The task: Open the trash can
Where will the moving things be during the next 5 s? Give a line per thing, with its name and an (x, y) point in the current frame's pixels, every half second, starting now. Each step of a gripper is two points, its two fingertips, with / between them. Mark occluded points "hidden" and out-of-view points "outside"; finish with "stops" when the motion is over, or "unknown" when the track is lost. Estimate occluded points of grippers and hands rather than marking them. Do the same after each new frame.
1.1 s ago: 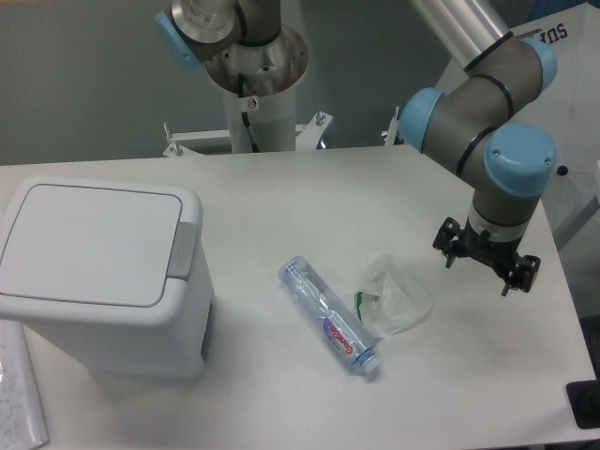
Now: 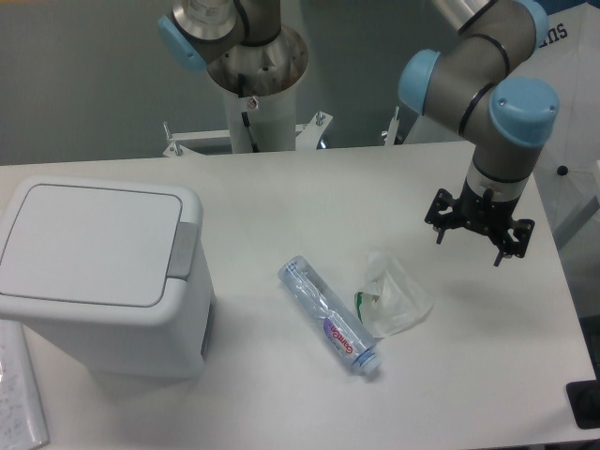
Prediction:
white trash can lid: (90, 245) (90, 245) (90, 245) (90, 245) (90, 245) (90, 245) (64, 230) (17, 204) (11, 208) stops
gripper: (501, 259)/(448, 238) (465, 269)/(407, 253) (395, 264)/(334, 250) (322, 260)/(257, 240) (260, 254)/(193, 230) (256, 275)/(190, 249) (250, 277)/(185, 252) (250, 279)/(186, 254) (279, 274)/(212, 251) (407, 284)/(340, 274) (497, 276)/(433, 271)

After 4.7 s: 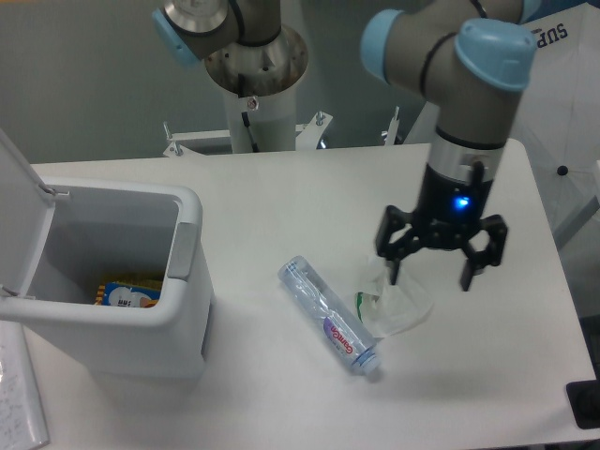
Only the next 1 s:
gripper: (461, 289)/(394, 284) (511, 275)/(449, 263) (519, 291)/(464, 267)

